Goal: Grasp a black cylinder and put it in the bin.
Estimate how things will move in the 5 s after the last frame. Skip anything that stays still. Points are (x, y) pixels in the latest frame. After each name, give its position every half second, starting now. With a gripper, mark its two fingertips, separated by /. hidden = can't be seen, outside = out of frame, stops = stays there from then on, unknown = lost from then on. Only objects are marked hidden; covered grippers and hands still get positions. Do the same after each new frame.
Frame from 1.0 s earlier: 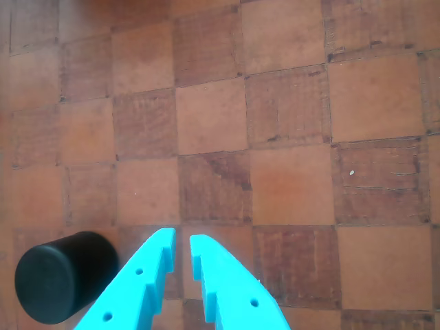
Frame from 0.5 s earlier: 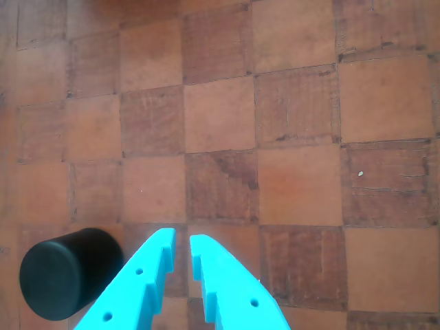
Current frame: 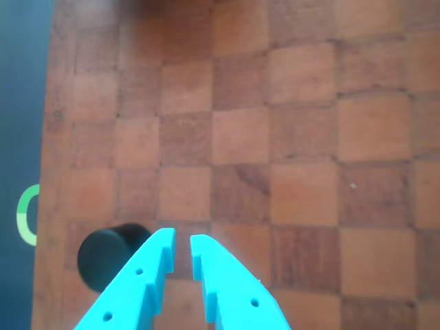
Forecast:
black cylinder: (115, 257) (166, 248) (177, 214) (195, 201) (220, 222) (246, 243) (249, 251) (238, 251) (226, 252) stops
turquoise gripper: (170, 230)/(195, 237) (170, 230)/(195, 237) (170, 230)/(197, 236) (170, 230)/(217, 236) (170, 230)/(264, 235) (170, 230)/(311, 235) (170, 230)/(318, 234) (170, 230)/(299, 233) (169, 230)/(279, 231) stops

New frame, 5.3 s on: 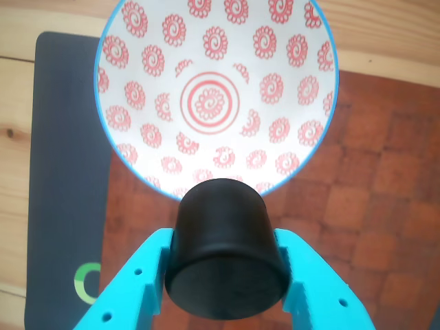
black cylinder: (226, 251) (226, 251) (229, 191) (227, 150) (220, 144) (216, 141) hidden hidden hidden hidden hidden
turquoise gripper: (169, 230)/(278, 231) (169, 230)/(278, 231) (170, 230)/(302, 232) (170, 230)/(227, 232) (170, 230)/(207, 235) (170, 230)/(195, 237) stops

